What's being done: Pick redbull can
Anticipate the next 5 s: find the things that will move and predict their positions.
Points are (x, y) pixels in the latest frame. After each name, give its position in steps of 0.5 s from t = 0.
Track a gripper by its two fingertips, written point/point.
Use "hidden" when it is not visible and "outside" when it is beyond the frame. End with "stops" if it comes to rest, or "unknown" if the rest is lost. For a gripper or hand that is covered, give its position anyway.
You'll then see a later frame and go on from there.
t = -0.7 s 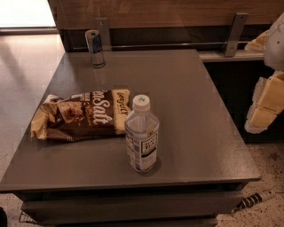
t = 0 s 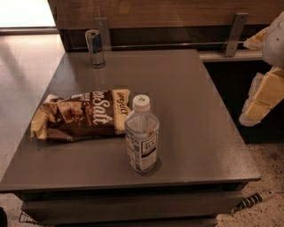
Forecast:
robot gripper with yellow fingers: (245, 121)/(245, 44) (214, 98)/(225, 33) (184, 74)/(204, 21) (160, 56)/(187, 14) (150, 52)/(177, 15) (139, 48)/(167, 16) (128, 44)/(157, 17) (117, 42)/(148, 19) (107, 44)/(140, 24) (100, 47)/(133, 29) (94, 49)/(126, 29)

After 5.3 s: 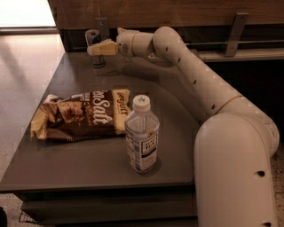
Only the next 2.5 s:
blue and silver Red Bull can: (95, 49) (95, 49) (96, 48) (96, 47) (95, 48) (97, 43)
robot gripper with yellow fingers: (89, 51)/(119, 30) (83, 49)/(108, 31) (84, 46)/(100, 35) (87, 44)/(96, 37) (86, 44)/(95, 38) (87, 39)/(97, 32)

